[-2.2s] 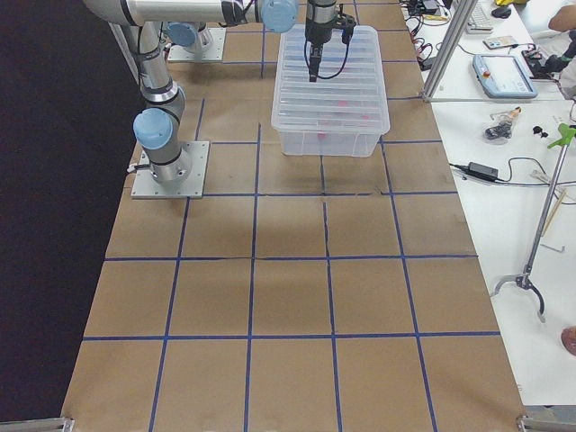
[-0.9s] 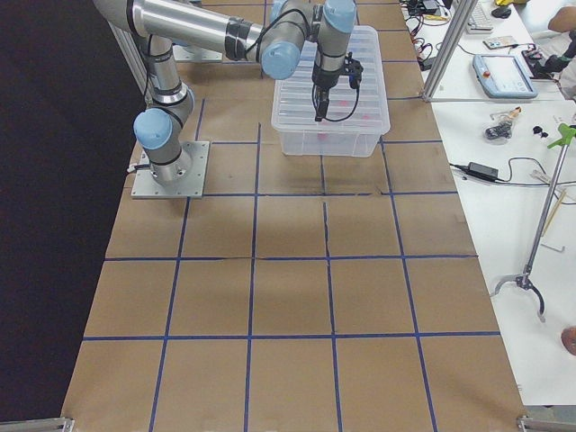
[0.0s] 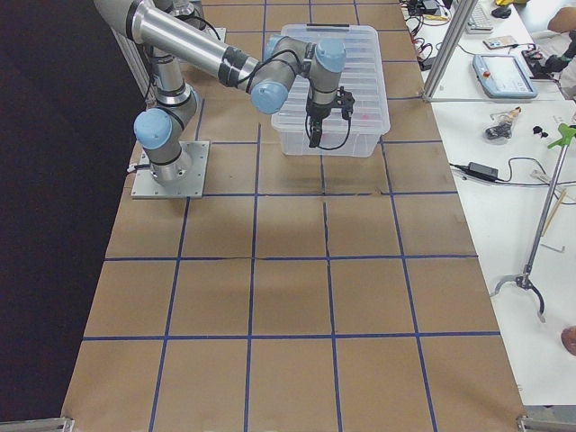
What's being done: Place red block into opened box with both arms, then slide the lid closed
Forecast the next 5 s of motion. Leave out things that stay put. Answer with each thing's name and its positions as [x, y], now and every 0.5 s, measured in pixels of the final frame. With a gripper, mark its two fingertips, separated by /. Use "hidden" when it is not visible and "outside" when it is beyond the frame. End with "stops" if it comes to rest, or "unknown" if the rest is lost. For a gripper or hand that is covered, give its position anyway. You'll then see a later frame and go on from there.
clear plastic box lid: [330, 77] [331, 80] [332, 84] [333, 89] [332, 99] [332, 109] [331, 114] stops
robot's left gripper: outside outside outside outside outside outside outside outside outside outside [323, 4]/[304, 5]
robot's right gripper: [312, 126]/[312, 147] [311, 128]/[312, 149] [312, 133]/[316, 154] [313, 148]/[313, 170] [310, 160]/[308, 183] [308, 170]/[308, 194] [308, 175]/[310, 199] [310, 161]/[309, 184] [316, 99]/[312, 120] [316, 59]/[311, 79] [311, 52]/[307, 71]

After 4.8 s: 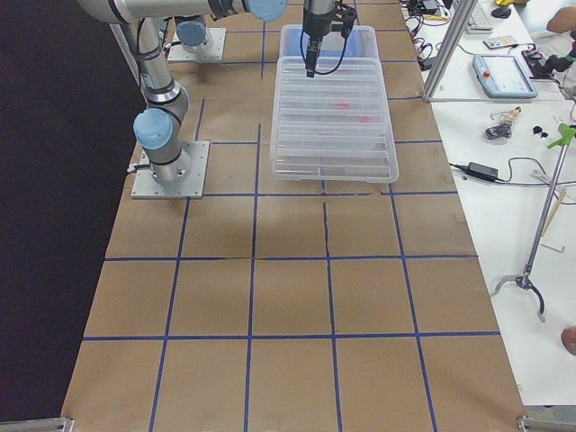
robot's left gripper: outside [326, 14]/[307, 14] [330, 28]/[312, 28] [330, 39]/[312, 37] [326, 43]/[315, 42] [326, 38]/[319, 37] [323, 20]/[316, 20] [322, 7]/[314, 7] [320, 26]/[312, 26] [321, 51]/[313, 51] [323, 67]/[316, 66]

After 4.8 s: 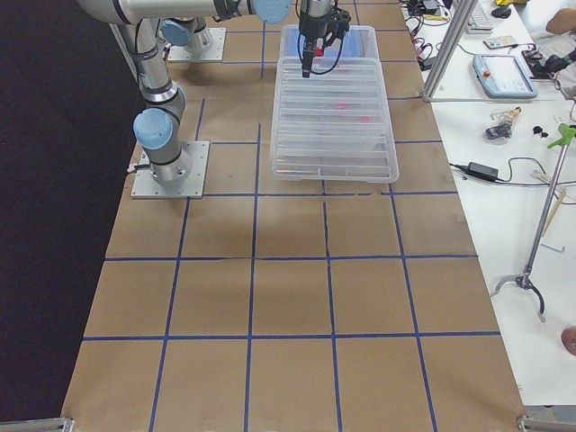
clear plastic box lid: [332, 117] [332, 117] [332, 117] [332, 117] [332, 117] [332, 117] [333, 116] [333, 113] [334, 107] [333, 98] [333, 88]
red block: [319, 52] [320, 61] [321, 70] hidden hidden [321, 70] [321, 70] [321, 70] [321, 70] hidden hidden
robot's left gripper: [322, 61]/[315, 61] [324, 72]/[316, 72] [331, 65]/[315, 65] [327, 35]/[308, 38] [319, 8]/[306, 17] outside/[314, 7] outside outside stops
robot's right gripper: [309, 59]/[305, 77] [310, 60]/[306, 79] [312, 72]/[309, 91] [314, 89]/[313, 110] [316, 135]/[316, 159] [319, 182]/[319, 206] [318, 188]/[317, 213] [314, 183]/[311, 208] [316, 175]/[313, 199] [319, 163]/[318, 187] [319, 149]/[319, 172]

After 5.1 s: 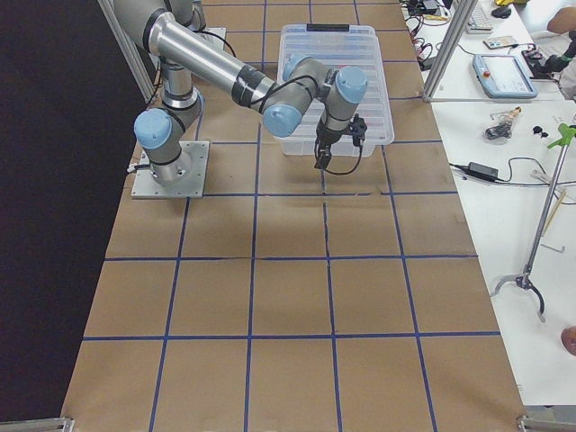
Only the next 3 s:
robot's right gripper: [318, 145]/[318, 168] [313, 137]/[313, 160] [319, 131]/[320, 153] [328, 91]/[329, 112] [314, 56]/[312, 74] [307, 53]/[305, 71] [309, 56]/[307, 74]

